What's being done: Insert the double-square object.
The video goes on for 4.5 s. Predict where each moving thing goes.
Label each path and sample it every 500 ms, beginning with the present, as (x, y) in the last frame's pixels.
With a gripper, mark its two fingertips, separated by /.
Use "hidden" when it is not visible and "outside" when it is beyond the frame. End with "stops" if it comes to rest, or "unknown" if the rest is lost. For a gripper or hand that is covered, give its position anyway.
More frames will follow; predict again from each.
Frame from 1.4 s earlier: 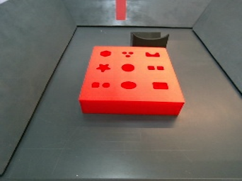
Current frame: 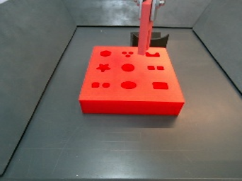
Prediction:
red double-square peg: (145, 26) (152, 31) (160, 35) (166, 40) (167, 45) (165, 47) (162, 48) (160, 51) (159, 60) (158, 66)
gripper: (156, 20)/(138, 17) (158, 27)/(143, 23) (169, 30)/(156, 25) (172, 35)/(163, 29) (170, 42)/(165, 35) (165, 45)/(162, 38) (164, 47)/(161, 39) (162, 49)/(159, 42) (160, 60)/(158, 52) (160, 66)/(158, 58)

